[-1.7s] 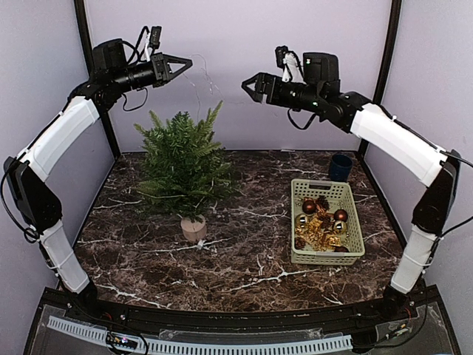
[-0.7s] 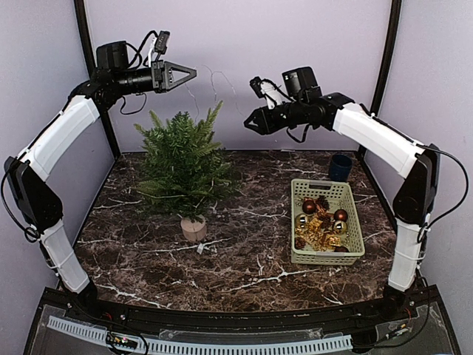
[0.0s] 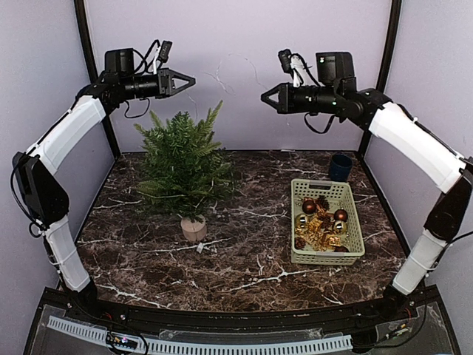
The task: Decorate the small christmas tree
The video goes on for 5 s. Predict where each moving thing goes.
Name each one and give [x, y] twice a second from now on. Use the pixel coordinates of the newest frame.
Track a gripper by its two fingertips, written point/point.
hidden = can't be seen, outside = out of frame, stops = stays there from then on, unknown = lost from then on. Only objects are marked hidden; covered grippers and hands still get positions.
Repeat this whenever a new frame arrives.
thin wire string lights: [204, 150] [201, 152] [197, 154] [187, 161] [181, 169] [179, 176] [178, 181] [179, 182] stops
robot's left gripper: [194, 82]/[194, 82] [185, 87]/[185, 87] [169, 99]/[169, 99] [159, 108]/[159, 108] [150, 108]/[150, 108] [142, 112]/[142, 112] [139, 118]/[139, 118] [140, 125]/[141, 126] [140, 131]/[144, 134] [114, 125]/[131, 133] [112, 152]/[125, 156]
robot's right gripper: [261, 99]/[261, 99] [237, 91]/[237, 91] [213, 85]/[213, 85] [177, 104]/[177, 104] [150, 143]/[150, 143] [129, 178]/[129, 178] [118, 232]/[118, 232] [142, 271]/[142, 271] [171, 241]/[171, 241] [192, 237]/[192, 237] [207, 217]/[207, 217]

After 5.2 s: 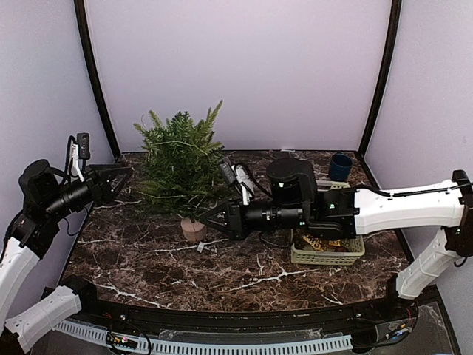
robot's left gripper: [122, 167]/[132, 171] [151, 189]/[158, 195] [159, 193]/[168, 198] [154, 187]/[163, 192] [149, 185]/[159, 190] [134, 187]/[148, 191] [140, 196]/[151, 199] [139, 191]/[150, 193] [141, 188]/[144, 188] stops
robot's right gripper: [201, 220]/[201, 220] [198, 221]/[198, 221] [205, 219]/[205, 219] [197, 224]/[197, 224] [198, 228]/[198, 228] [202, 228]/[202, 228] [191, 229]/[191, 229] [188, 227]/[188, 227] [195, 224]/[195, 224] [198, 228]/[198, 228] [200, 232]/[203, 231]

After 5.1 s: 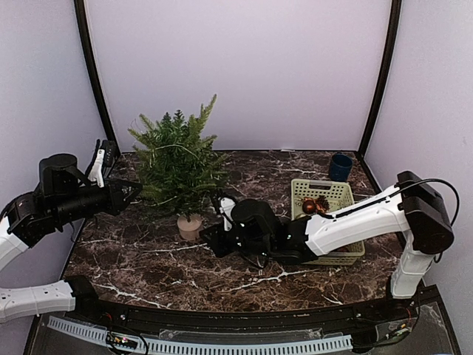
robot's left gripper: [139, 186]/[141, 187] [126, 186]/[141, 188] [120, 177]/[138, 177] [119, 184]/[138, 183] [123, 192]/[140, 190] [130, 195]/[144, 193] [139, 192]/[142, 192] [139, 191]/[140, 191] stops
robot's right gripper: [201, 234]/[206, 232] [204, 229]/[223, 222] [213, 224]/[235, 216] [206, 249]/[224, 238] [195, 261]/[208, 252] [194, 256]/[195, 255] [209, 240]/[209, 240] [229, 213]/[229, 213] [221, 207]/[222, 207] [222, 200]/[222, 200] [229, 182]/[229, 182]

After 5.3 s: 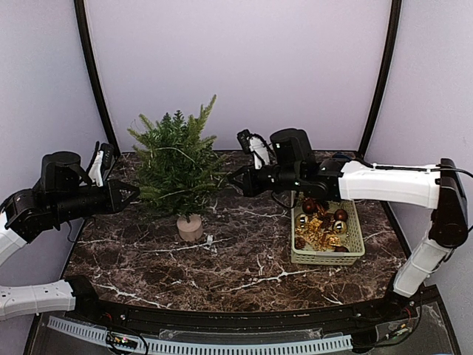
gold gift box ornament: [316, 223] [316, 223] [316, 223] [316, 223] [316, 223] [316, 223] [316, 223] [316, 223] [315, 222] [313, 218] [308, 193]
robot's left gripper: [138, 191]/[139, 191] [137, 191]/[138, 191] [137, 191]/[138, 191] [137, 191]/[138, 191] [127, 189]/[139, 187] [112, 174]/[133, 171] [98, 167]/[121, 162] [94, 184]/[116, 182] [98, 182]/[119, 182] [100, 183]/[120, 183] [106, 182]/[125, 183]
robot's right gripper: [230, 179]/[230, 179] [230, 180]/[230, 180] [226, 186]/[226, 186] [219, 189]/[219, 189] [227, 194]/[235, 191] [247, 189]/[264, 185] [307, 184]/[327, 187] [325, 218]/[338, 223] [318, 218]/[325, 222] [317, 220]/[317, 220] [330, 192]/[330, 192]

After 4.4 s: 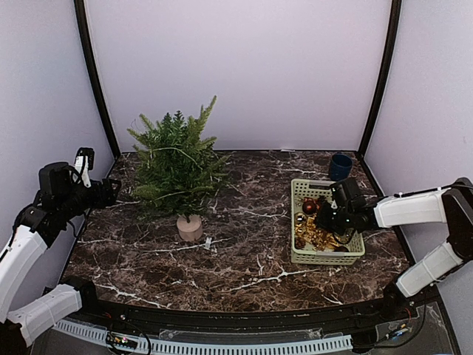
gold gift box ornament: [313, 222] [308, 196] [276, 168] [218, 146] [204, 152] [202, 150] stops
robot's left gripper: [100, 183]/[121, 183] [104, 182]/[124, 183] [112, 182]/[129, 183] [114, 181]/[130, 183] [117, 181]/[131, 184] [124, 183]/[136, 185] [124, 182]/[136, 185] [120, 181]/[134, 183] stops
robot's right gripper: [316, 220]/[317, 221] [330, 199]/[330, 199] [283, 171]/[283, 171] [225, 143]/[225, 143] [208, 157]/[208, 157] [202, 164]/[202, 164] [205, 169]/[205, 169] [246, 153]/[263, 152] [316, 198]/[334, 201] [323, 219]/[338, 221] [318, 217]/[331, 218]

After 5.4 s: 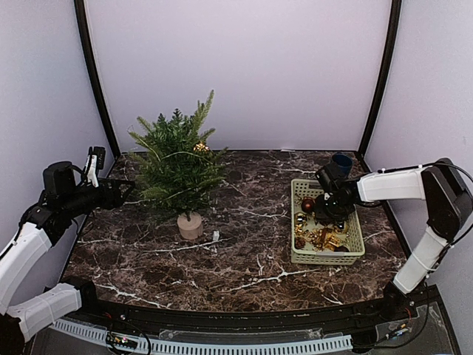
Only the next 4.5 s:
brown pine cone ornament: [323, 218] [327, 186] [274, 181] [218, 169] [181, 160] hidden hidden hidden [173, 171] [177, 173]
robot's right gripper: [319, 216]/[329, 217] [325, 189]/[332, 190] [277, 178]/[283, 178] [195, 185]/[204, 182] [174, 167]/[186, 163] [171, 173]/[183, 169] [171, 177]/[186, 171] [171, 174]/[194, 166] [184, 187]/[207, 177] [221, 190]/[238, 182]

